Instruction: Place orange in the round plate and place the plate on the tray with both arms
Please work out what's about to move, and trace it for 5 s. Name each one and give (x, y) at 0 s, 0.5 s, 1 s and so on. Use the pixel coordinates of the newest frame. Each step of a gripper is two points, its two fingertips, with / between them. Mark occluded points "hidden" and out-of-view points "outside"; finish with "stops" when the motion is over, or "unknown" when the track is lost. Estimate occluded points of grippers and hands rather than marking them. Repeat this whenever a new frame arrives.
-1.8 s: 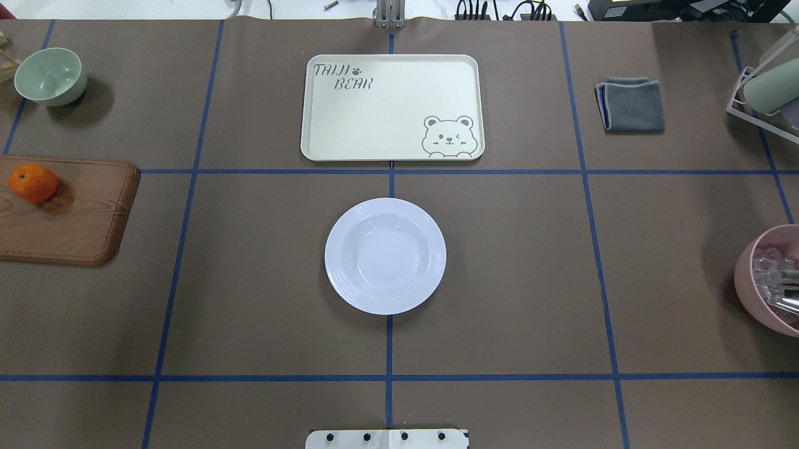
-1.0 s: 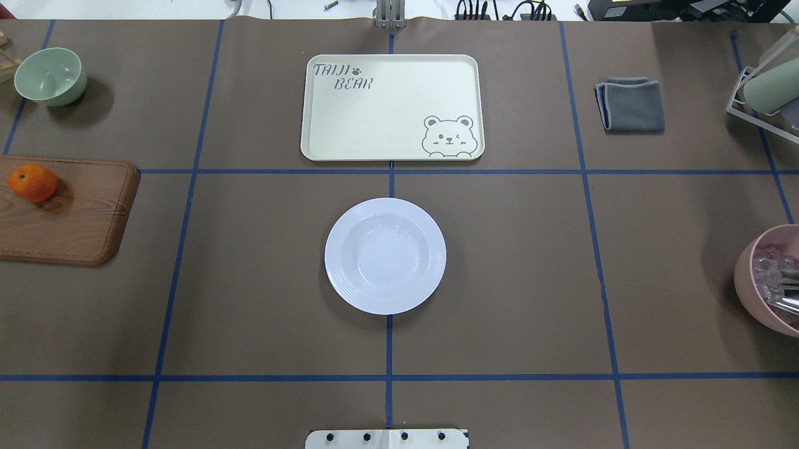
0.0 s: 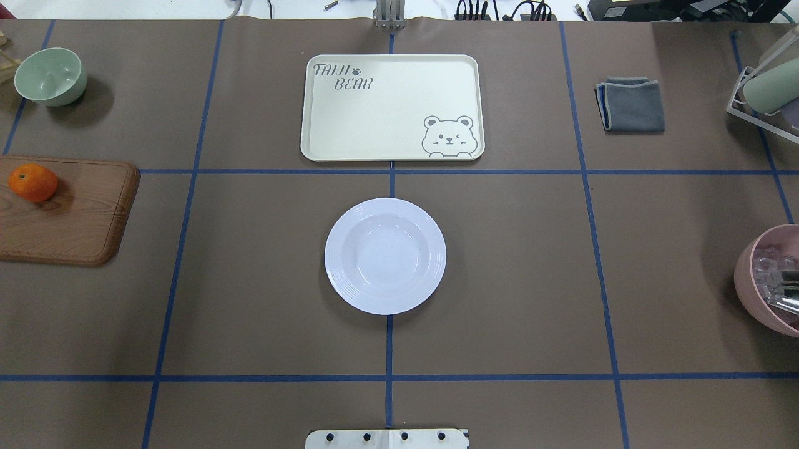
orange: (34, 183) (34, 183) (34, 183) (34, 183) (34, 183) (34, 183) (34, 183) (35, 184) (63, 181) (130, 173) (199, 180)
robot's left gripper: outside outside outside outside/(2, 164) outside/(34, 175) outside/(42, 179) (9, 176)/(51, 185) (18, 182)/(58, 190) (32, 180)/(64, 187) (87, 155)/(123, 155) (215, 196)/(253, 189)

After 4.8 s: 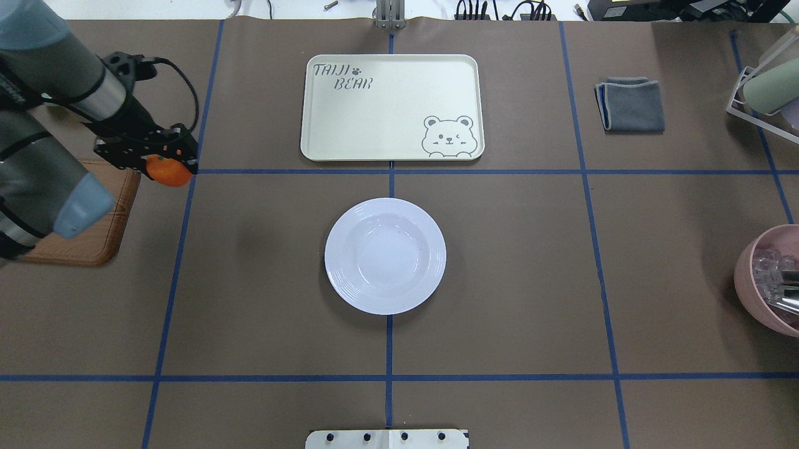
orange: (169, 168) (242, 195) (316, 222) (378, 246) (382, 254) stops
robot's left gripper: (160, 176)/(197, 171) (279, 226)/(317, 219) (348, 243)/(385, 237) (359, 253)/(396, 248) (364, 260)/(400, 255) (369, 261)/(405, 256) (363, 253)/(409, 247) (309, 215)/(357, 207) (250, 184)/(301, 172) (240, 176)/(291, 164) (233, 173)/(284, 160)
robot's right gripper: outside outside (736, 163)/(781, 163) (636, 185)/(679, 186) (554, 200)/(596, 203) (511, 210)/(554, 214) (482, 217)/(525, 221) (459, 216)/(497, 227) (439, 225)/(472, 238) (429, 232)/(458, 246) (418, 246)/(445, 259)

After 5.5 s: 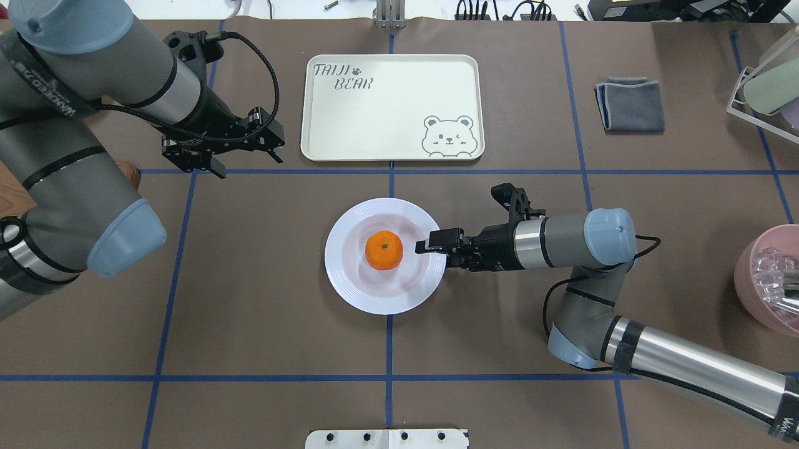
orange: (385, 251) (383, 250) (376, 248) (366, 234) (353, 207) (358, 170) (370, 131) (380, 100) (385, 93) stops
round white plate: (386, 256) (384, 255) (378, 254) (373, 241) (368, 215) (372, 180) (378, 142) (384, 111) (388, 105) stops
robot's left gripper: (227, 172)/(279, 158) (224, 170)/(276, 156) (221, 168)/(274, 153) (217, 165)/(270, 150) (213, 163)/(267, 148) (202, 151)/(257, 135) (196, 150)/(251, 132) (196, 150)/(251, 133) (195, 150)/(250, 132) (192, 146)/(247, 128) (183, 136)/(239, 117)
robot's right gripper: (417, 250)/(442, 263) (416, 254)/(436, 265) (417, 258)/(421, 260) (411, 252)/(414, 254) (407, 223)/(408, 225) (407, 183)/(407, 185) (401, 146)/(401, 148) (404, 129)/(405, 131) (405, 126)/(406, 129) (408, 117)/(415, 144) (429, 138)/(444, 174)

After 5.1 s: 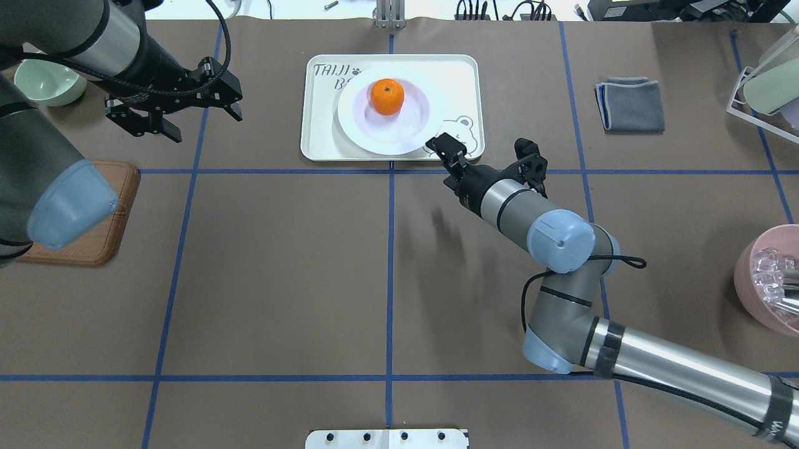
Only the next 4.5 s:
robot's left gripper: (181, 135)/(237, 116) (129, 129)/(186, 120) (25, 119)/(83, 127) outside outside outside outside outside outside outside
robot's right gripper: (433, 144)/(450, 178) (502, 132)/(531, 155) (641, 97)/(671, 109) (734, 96)/(767, 98) outside outside outside outside outside outside

